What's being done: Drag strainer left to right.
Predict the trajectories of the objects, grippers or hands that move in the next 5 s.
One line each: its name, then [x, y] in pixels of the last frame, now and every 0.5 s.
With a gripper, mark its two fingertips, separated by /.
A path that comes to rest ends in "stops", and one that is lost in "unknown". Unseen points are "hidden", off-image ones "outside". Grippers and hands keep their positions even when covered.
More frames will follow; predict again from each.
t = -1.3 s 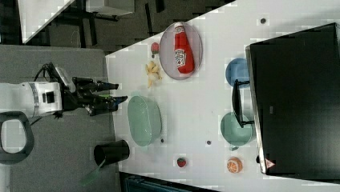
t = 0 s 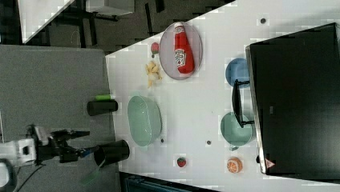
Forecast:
green oval strainer: [144, 121] [144, 121] [144, 121] [144, 121] [144, 121] [149, 122] [159, 121] [169, 119] [180, 118] [190, 117] [196, 116]
black robot gripper: [90, 133]/[99, 147] [108, 128]/[111, 148] [130, 123]/[132, 144] [149, 119]/[151, 139] [148, 112]/[151, 133] [153, 112]/[156, 134] [163, 111]/[166, 134] [175, 107]/[178, 131] [188, 105]/[191, 130] [199, 104]/[202, 130] [207, 104]/[208, 130]

